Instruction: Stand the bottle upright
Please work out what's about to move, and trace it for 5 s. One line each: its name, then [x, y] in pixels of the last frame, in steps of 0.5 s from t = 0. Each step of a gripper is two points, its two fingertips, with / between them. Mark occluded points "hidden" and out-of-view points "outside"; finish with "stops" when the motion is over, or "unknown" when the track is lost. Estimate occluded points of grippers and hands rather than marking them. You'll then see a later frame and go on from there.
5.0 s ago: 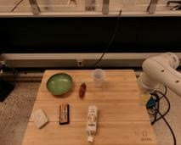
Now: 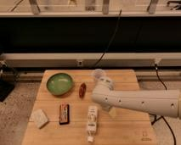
robot's right gripper: [113, 118]/[98, 104] [111, 120]/[96, 106] [110, 122]/[95, 108] [108, 124]/[91, 111] [103, 128]/[84, 118] [100, 128]/[80, 123] [103, 126]/[82, 123] [104, 127]/[84, 125] [100, 127]/[87, 126] [95, 126]/[94, 126] [95, 126]/[94, 126]

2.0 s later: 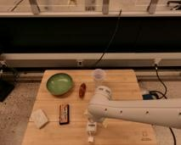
white plastic bottle: [92, 122] [92, 122] [92, 122] [92, 123] [93, 123] [94, 123] [95, 123] [97, 121] [99, 119] [101, 116] [103, 114]
robot's right gripper: [103, 128]/[84, 118] [100, 128]/[80, 123] [103, 126]/[82, 123] [104, 127]/[84, 125] [100, 127]/[87, 126] [95, 126]/[94, 126] [95, 126]/[94, 126] [98, 125]/[97, 125] [100, 123]/[99, 123] [102, 122]/[100, 122] [103, 119]/[102, 119]

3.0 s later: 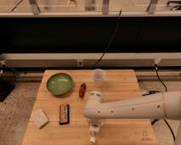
white plastic bottle: [95, 123] [97, 121] [99, 119] [101, 116] [103, 114] [105, 112] [107, 110] [109, 108] [111, 105] [113, 103] [115, 101]
robot's right gripper: [95, 126]/[94, 126] [98, 125]/[97, 125] [100, 123]/[99, 123] [102, 122]/[100, 122] [103, 119]/[102, 119] [105, 117]/[104, 117] [107, 114]/[106, 114] [109, 111]/[108, 111] [110, 109]/[109, 108] [111, 108]/[110, 107] [113, 106]/[112, 105]

